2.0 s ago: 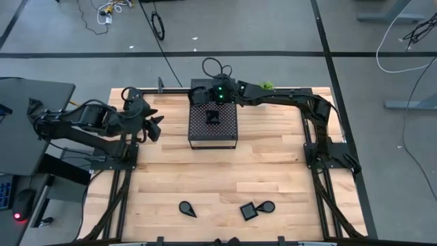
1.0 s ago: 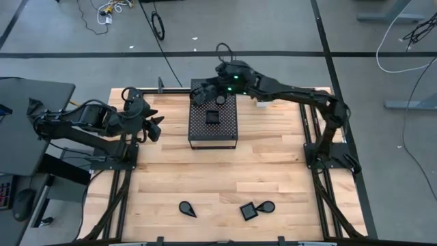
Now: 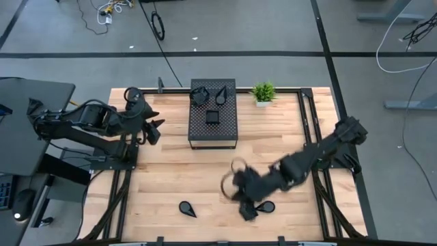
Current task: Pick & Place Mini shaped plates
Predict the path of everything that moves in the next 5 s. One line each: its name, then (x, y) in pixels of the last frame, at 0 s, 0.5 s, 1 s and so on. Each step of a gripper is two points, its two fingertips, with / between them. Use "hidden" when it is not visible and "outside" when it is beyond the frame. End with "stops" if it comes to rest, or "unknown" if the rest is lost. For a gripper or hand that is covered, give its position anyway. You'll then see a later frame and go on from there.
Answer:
black square mini plate: (249, 211) (249, 211) (249, 211) (248, 210) (239, 207) (220, 149) hidden hidden hidden (211, 118) (211, 118)
robot's right gripper: (231, 197)/(231, 195) (251, 236)/(246, 228) (251, 223)/(248, 216) (252, 218)/(251, 214) (245, 216)/(245, 215) (214, 162)/(214, 162) (211, 120)/(211, 120) (212, 122)/(212, 121) (211, 121)/(211, 120) (211, 123)/(213, 116) (226, 157)/(228, 150)

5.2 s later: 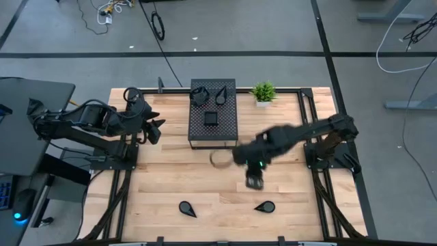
black teardrop mini plate: (266, 207) (266, 207) (265, 208) (262, 211) (230, 170) (222, 137) (221, 108) (221, 96) stops
robot's left gripper: (160, 114)/(165, 120) (160, 114)/(165, 120) (164, 112)/(169, 118) (172, 120)/(177, 127) (172, 120)/(177, 127) (174, 120)/(179, 127) (174, 120)/(179, 127) (175, 121)/(180, 128) (176, 123)/(181, 130) stops
robot's right gripper: (246, 176)/(247, 168) (263, 203)/(261, 196) (267, 206)/(265, 199) (268, 206)/(268, 206) (235, 184)/(235, 184) (226, 102)/(226, 102) (225, 99)/(225, 99) (224, 97)/(227, 98) (221, 100)/(223, 101) (223, 99)/(223, 99) (224, 98)/(224, 98)

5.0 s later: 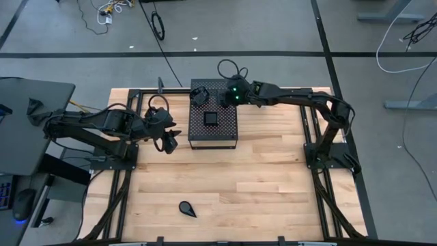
robot's left gripper: (177, 125)/(181, 132) (177, 124)/(181, 131) (177, 123)/(181, 130) (177, 123)/(181, 130) (176, 122)/(181, 129) (176, 122)/(181, 129) (176, 123)/(181, 130) (179, 146)/(180, 155) (187, 195)/(185, 204) (190, 203)/(189, 211) (190, 204)/(189, 209)
robot's right gripper: (224, 98)/(224, 98) (221, 99)/(221, 99) (219, 99)/(219, 99) (236, 93)/(237, 93) (233, 100)/(233, 100) (229, 107)/(230, 107) (227, 116)/(227, 116) (233, 167)/(234, 167) (261, 178)/(261, 178) (267, 189)/(267, 189) (268, 192)/(268, 191)

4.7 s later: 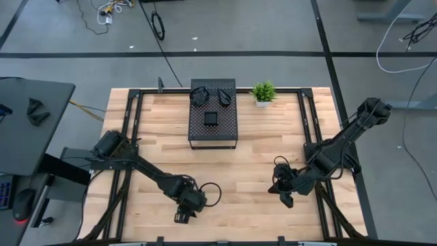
black teardrop mini plate: (187, 209) (196, 206) (217, 180) (231, 133) (225, 95) stops
robot's left gripper: (190, 202)/(189, 210) (188, 209)/(188, 210) (215, 182)/(215, 182) (228, 122)/(228, 122) (220, 96)/(220, 96) (222, 103)/(222, 103) (222, 99)/(223, 99) (221, 101)/(224, 99) (221, 102)/(226, 101) (197, 106)/(201, 107) (178, 124)/(179, 124)
robot's right gripper: (269, 192)/(269, 192) (269, 191)/(269, 191) (264, 182)/(264, 181) (260, 176)/(260, 176) (259, 176)/(259, 176) (259, 176)/(260, 176) (259, 176)/(260, 176) (259, 176)/(260, 176) (260, 175)/(260, 174) (245, 142)/(245, 142) (233, 92)/(233, 92)

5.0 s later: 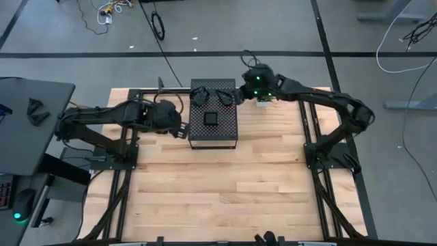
robot's left gripper: (178, 124)/(179, 124) (177, 123)/(178, 124) (177, 123)/(179, 124) (179, 126)/(181, 127) (187, 121)/(189, 122) (188, 120)/(189, 121) (188, 121)/(189, 122) (188, 121)/(189, 122) (188, 121)/(189, 122) (188, 121)/(189, 122) (192, 119)/(193, 119)
robot's right gripper: (233, 92)/(233, 92) (232, 99)/(232, 99) (230, 103)/(230, 103) (238, 100)/(238, 100) (278, 137)/(278, 137) (278, 142)/(278, 142) (276, 139)/(276, 139) (274, 140)/(274, 140) (274, 145)/(273, 144) stops

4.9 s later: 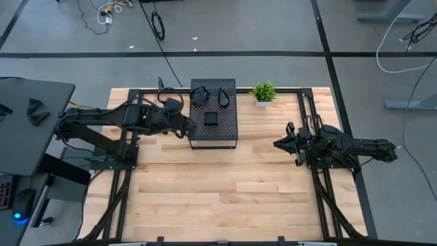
robot's left gripper: (189, 120)/(191, 121) (190, 115)/(190, 115) (176, 119)/(176, 120) (171, 133)/(171, 133) (174, 147)/(174, 147) (175, 149)/(175, 150) (170, 145)/(170, 146) stops

